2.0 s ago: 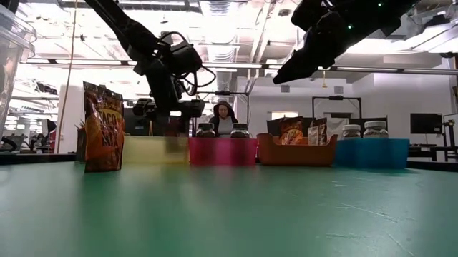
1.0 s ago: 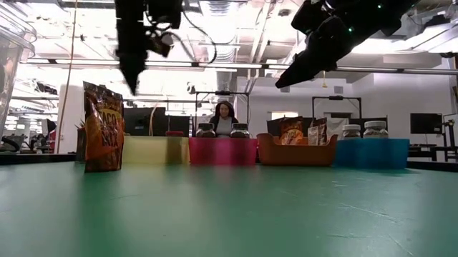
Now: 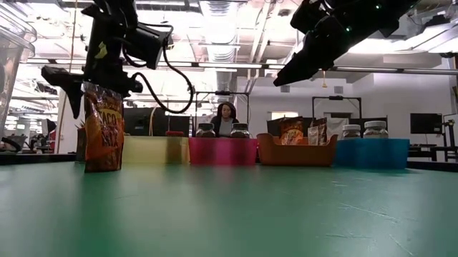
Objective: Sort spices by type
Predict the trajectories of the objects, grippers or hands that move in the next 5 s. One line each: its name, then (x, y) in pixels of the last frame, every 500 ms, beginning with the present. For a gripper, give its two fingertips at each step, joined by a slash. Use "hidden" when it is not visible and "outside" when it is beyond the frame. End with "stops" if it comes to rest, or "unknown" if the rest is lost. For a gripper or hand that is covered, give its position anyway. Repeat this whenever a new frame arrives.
spice jar with red lid: (89, 144) (89, 144) (89, 144) (89, 144) (81, 144) (93, 125) (113, 116) (136, 115) (143, 120) (143, 125) (142, 134)
robot's left gripper: (102, 116)/(74, 115) (99, 124)/(71, 124) (104, 126)/(78, 127) (102, 133)/(76, 133) (93, 137)/(66, 137) (94, 123)/(75, 123) (116, 98)/(110, 99) (129, 104)/(134, 105) (138, 112)/(148, 113) (136, 120)/(149, 119) (140, 121)/(153, 120)

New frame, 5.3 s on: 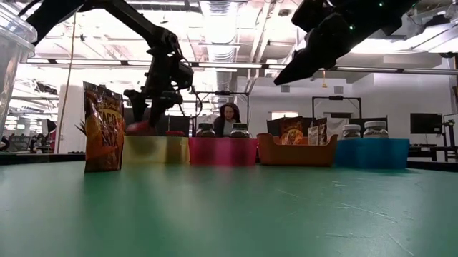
taco mix packet: (104, 129) (104, 129) (104, 129) (104, 129) (104, 129) (118, 129) (153, 130) (195, 132) (220, 126) (232, 121) (252, 100)
robot's left gripper: (137, 124)/(149, 125) (138, 120)/(151, 121) (153, 90)/(160, 86) (116, 78)/(128, 73) (96, 89)/(111, 86) (95, 102)/(96, 102) (164, 103)/(164, 103) (187, 110)/(187, 110) (210, 106)/(210, 106) (220, 100)/(220, 100) (215, 102)/(216, 100)
robot's right gripper: (280, 75)/(274, 82) (280, 75)/(274, 82) (290, 90)/(283, 95) (285, 90)/(281, 95) (284, 86)/(280, 92) (286, 85)/(280, 90) (285, 84)/(280, 90) (240, 78)/(242, 84) (226, 86)/(229, 90) (228, 89)/(229, 90) (240, 87)/(240, 87)

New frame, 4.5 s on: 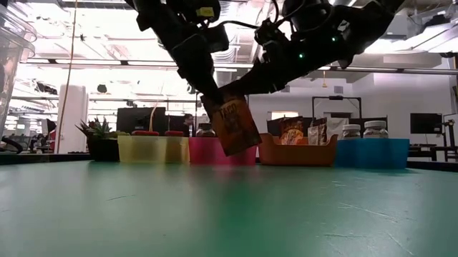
taco mix packet: (232, 121) (252, 100) (268, 87) (267, 102) (270, 117) (271, 134) (272, 139) (274, 141) stops
robot's left gripper: (220, 100)/(220, 100) (215, 102)/(216, 100) (218, 51)/(222, 48) (218, 27)/(222, 21) (213, 40)/(218, 35) (212, 42)/(217, 38) (212, 44)/(217, 40) (210, 45)/(215, 40) (198, 45)/(202, 41) (158, 36)/(160, 29) (143, 58)/(145, 51)
robot's right gripper: (228, 89)/(229, 90) (240, 87)/(240, 87) (272, 58)/(272, 59) (272, 84)/(272, 84) (272, 95)/(273, 95) (271, 113)/(272, 113) (272, 120)/(272, 120) (271, 128)/(277, 127) (279, 98)/(290, 99) (315, 81)/(323, 85) (344, 76)/(348, 82)

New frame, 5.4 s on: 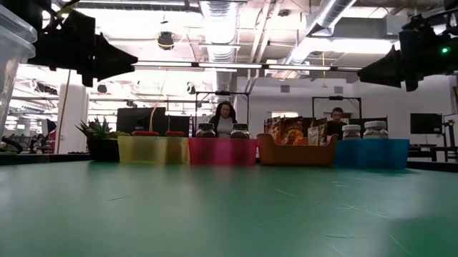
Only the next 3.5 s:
robot's left gripper: (135, 66)/(138, 59) (123, 59)/(121, 51) (121, 69)/(116, 61) (120, 71)/(116, 64) stops

